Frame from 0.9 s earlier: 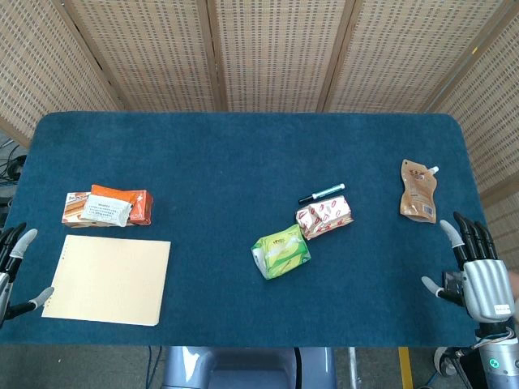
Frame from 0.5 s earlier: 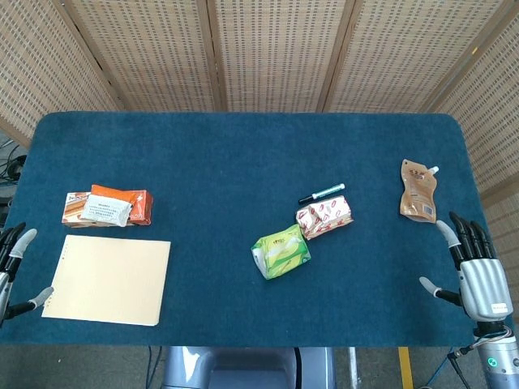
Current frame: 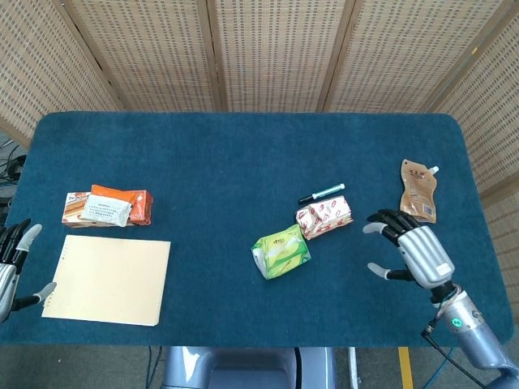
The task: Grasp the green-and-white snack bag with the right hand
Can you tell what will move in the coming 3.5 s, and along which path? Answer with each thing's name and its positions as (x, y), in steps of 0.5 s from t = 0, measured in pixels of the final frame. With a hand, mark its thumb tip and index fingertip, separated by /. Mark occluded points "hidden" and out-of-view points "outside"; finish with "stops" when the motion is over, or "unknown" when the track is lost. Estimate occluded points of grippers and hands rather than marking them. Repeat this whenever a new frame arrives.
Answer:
right robot hand: (370, 265)/(365, 230) (318, 262)/(309, 238) (295, 259)/(285, 237) (283, 258)/(274, 238) (284, 254)/(275, 236) (282, 253)/(279, 242) (279, 251)/(279, 244) (278, 246)/(279, 241)

